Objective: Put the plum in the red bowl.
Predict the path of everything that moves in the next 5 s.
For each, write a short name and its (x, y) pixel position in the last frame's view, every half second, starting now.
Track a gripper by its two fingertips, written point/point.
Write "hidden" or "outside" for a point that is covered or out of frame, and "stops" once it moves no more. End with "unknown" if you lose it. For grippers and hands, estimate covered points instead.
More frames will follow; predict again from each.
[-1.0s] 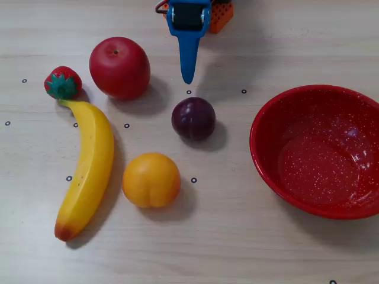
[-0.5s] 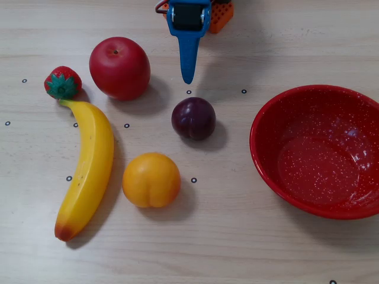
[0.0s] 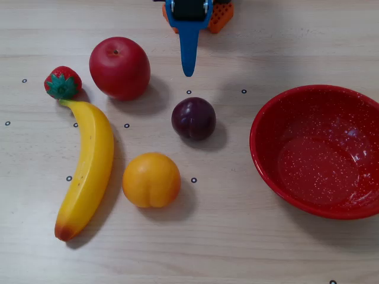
dark purple plum: (194, 119) (194, 119) (194, 119) (194, 119) (192, 128) (191, 131) (188, 127) (295, 70) (355, 95) (365, 141) (317, 180)
blue robot gripper: (188, 75)/(189, 72) (189, 99)/(190, 80) (190, 124)/(191, 88) (190, 151)/(191, 98) (191, 175)/(191, 116) (192, 169)/(191, 119) (185, 160)/(187, 115) (319, 104)/(287, 70) (378, 128)/(336, 93) (378, 136)/(328, 96) (338, 93)/(316, 75)

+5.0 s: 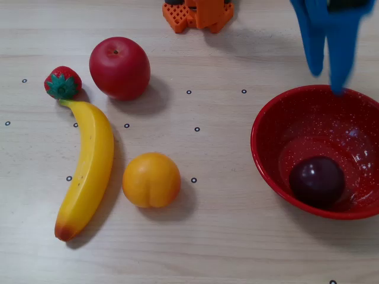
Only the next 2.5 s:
dark purple plum: (317, 180) (333, 175) (331, 176) stops
blue robot gripper: (338, 93)/(316, 75) (250, 32)/(245, 29) (202, 29)/(202, 27) (184, 64)/(185, 60) (186, 84)/(187, 79) (186, 84)/(187, 79)

